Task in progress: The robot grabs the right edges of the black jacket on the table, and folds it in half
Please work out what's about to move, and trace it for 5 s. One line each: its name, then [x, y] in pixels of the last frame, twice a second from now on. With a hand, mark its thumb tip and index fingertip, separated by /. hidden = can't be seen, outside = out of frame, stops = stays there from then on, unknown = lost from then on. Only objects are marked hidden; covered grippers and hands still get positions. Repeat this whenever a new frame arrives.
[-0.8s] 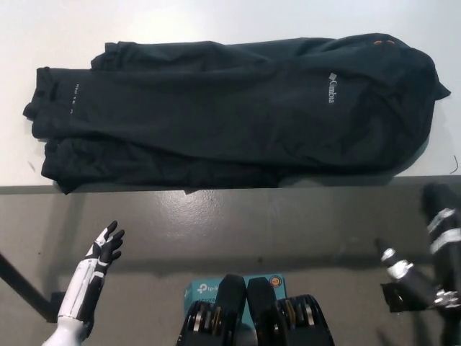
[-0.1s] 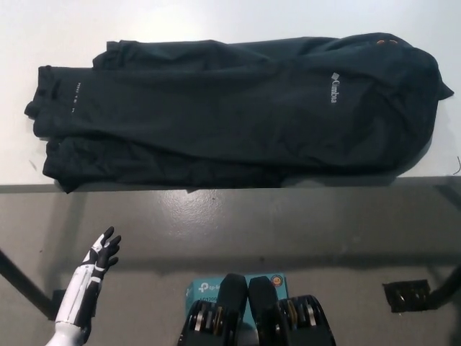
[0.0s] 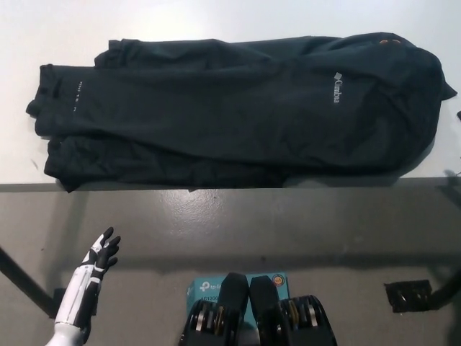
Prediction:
black jacket: [238, 112] [238, 112] [238, 112] [238, 112] [236, 111] [233, 110] [236, 109] [264, 104] [274, 99] [241, 103] [201, 107]
left robot hand: [104, 249]/[112, 228] [102, 249]/[110, 228] [101, 248]/[109, 226] [99, 247]/[108, 225] [101, 246]/[108, 224] [102, 245]/[108, 222] [103, 241]/[109, 218] [104, 240]/[109, 216] stops
right robot hand: outside [460, 128]/[452, 110] [441, 112]/[449, 106] [424, 116]/[442, 110] [403, 101]/[428, 103] [385, 86]/[412, 93] [398, 75]/[416, 77] outside outside [200, 6]/[190, 4] [147, 47]/[130, 25]

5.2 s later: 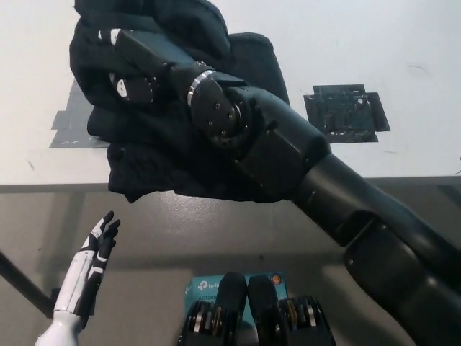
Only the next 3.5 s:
left robot hand: [107, 236]/[112, 212] [108, 234]/[112, 209] [109, 230]/[113, 205] [109, 216]/[113, 192] [103, 210]/[110, 186] [95, 231]/[105, 208] [94, 241]/[105, 219] [93, 239]/[104, 217]
right robot hand: [111, 74]/[90, 39] [139, 91]/[121, 29] [156, 71]/[152, 0] outside [409, 175]/[438, 117] [361, 275]/[392, 195] [343, 297]/[371, 226] [341, 296]/[370, 224]

